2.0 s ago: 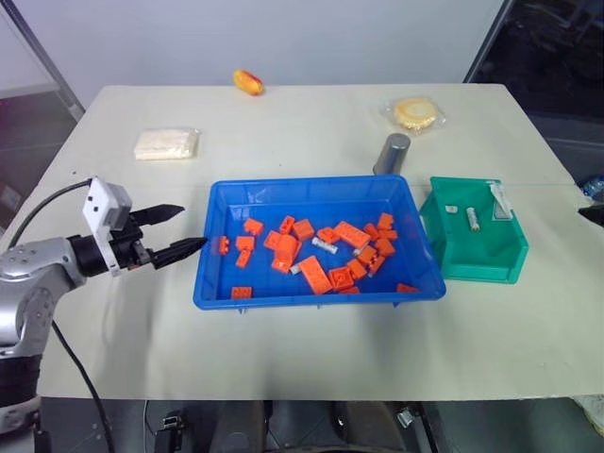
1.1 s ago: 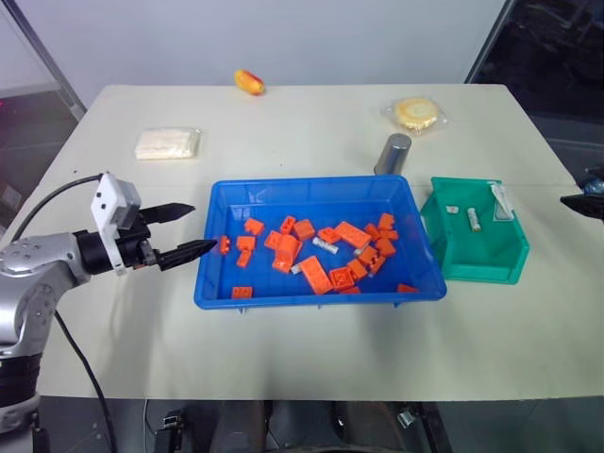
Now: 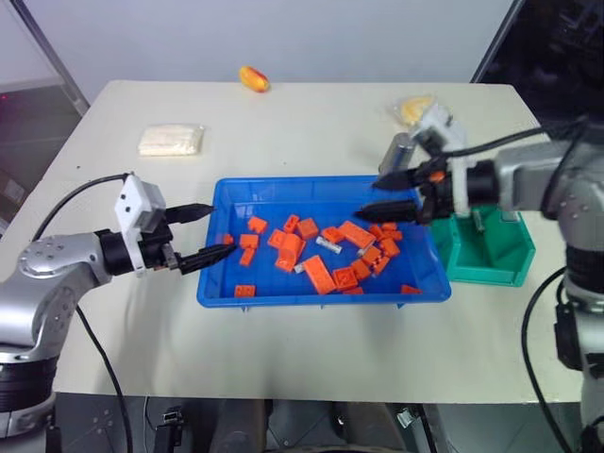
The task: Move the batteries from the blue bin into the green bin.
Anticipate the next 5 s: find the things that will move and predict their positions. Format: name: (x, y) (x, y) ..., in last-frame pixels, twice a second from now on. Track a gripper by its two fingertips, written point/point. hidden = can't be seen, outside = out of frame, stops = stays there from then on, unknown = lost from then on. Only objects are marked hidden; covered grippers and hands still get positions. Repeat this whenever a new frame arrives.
white battery: (302, 266) (300, 267) (300, 267) (290, 263) (272, 258) (269, 259) (270, 259) (269, 258) (266, 257) (266, 257) (272, 247)
left gripper: (215, 208)/(237, 246) (220, 212)/(243, 248) (224, 212)/(248, 247) (223, 210)/(250, 245) (217, 208)/(243, 243) (202, 208)/(228, 242) (186, 209)/(215, 244) (178, 208)/(208, 242) (179, 210)/(209, 244) (182, 220)/(210, 255) (185, 217)/(208, 257)
right gripper: (353, 214)/(371, 185) (321, 271)/(341, 243) (308, 276)/(327, 248) (306, 280)/(322, 254) (301, 262)/(313, 240) (282, 254)/(292, 230) (269, 279)/(276, 245) (263, 290)/(269, 251) (256, 283)/(265, 250) (258, 273)/(267, 249) (264, 260)/(273, 238)

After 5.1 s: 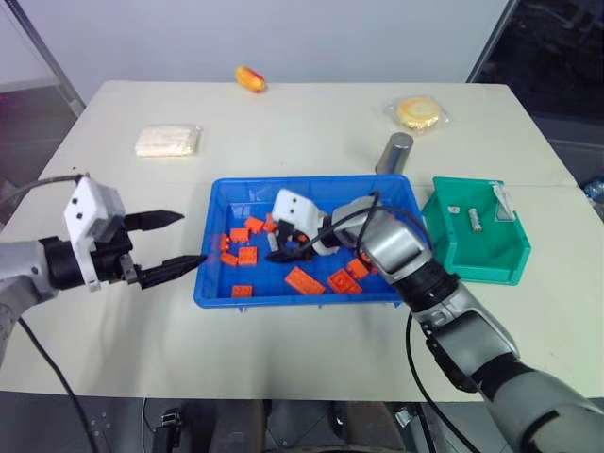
white battery: (274, 244) (422, 182) (484, 216) (479, 245) hidden hidden hidden hidden hidden hidden hidden
left gripper: (185, 216)/(208, 257) (239, 193)/(255, 236) (246, 196)/(260, 235) (243, 200)/(258, 238) (235, 204)/(252, 242) (231, 206)/(250, 243) (227, 209)/(248, 244) stops
right gripper: (265, 258)/(275, 235) (401, 196)/(423, 174) (474, 218)/(498, 196) (429, 225)/(454, 201) (346, 223)/(370, 198) (339, 229)/(357, 210) (333, 235)/(345, 222) (331, 240)/(341, 227) (331, 256)/(348, 232) (325, 267)/(343, 241) (321, 251)/(330, 240)

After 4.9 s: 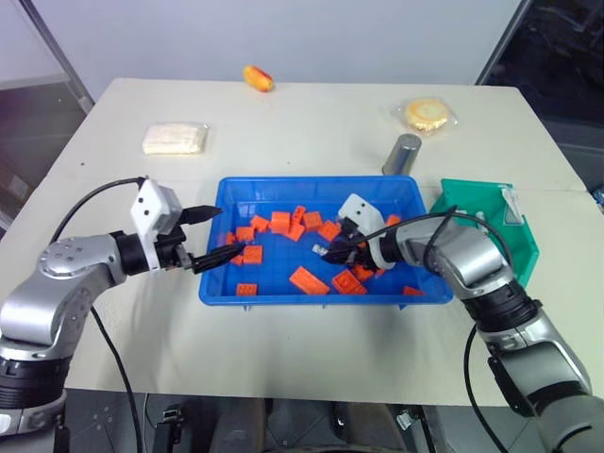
white battery: (325, 253) (354, 220) (476, 196) (476, 242) (477, 243) hidden hidden hidden (482, 246) stops
white battery: hidden (368, 247) (370, 246) (368, 246) (369, 246) (369, 245) (374, 246) (382, 228) (404, 184) (452, 177) (473, 212)
left gripper: (223, 210)/(246, 245) (231, 205)/(253, 242) (264, 185)/(278, 225) (273, 192)/(283, 234) (255, 205)/(270, 245) (245, 214)/(264, 252) (246, 214)/(265, 251) (250, 205)/(270, 242) (258, 182)/(276, 222) (273, 167)/(288, 208) (271, 164)/(287, 202)
right gripper: (321, 258)/(330, 245) (350, 224)/(359, 215) (472, 198)/(488, 185) (463, 224)/(500, 199) (392, 237)/(419, 205) (352, 260)/(369, 229) (355, 263)/(370, 234) (367, 240)/(382, 215) (391, 191)/(403, 176) (438, 177)/(454, 163) (453, 199)/(482, 177)

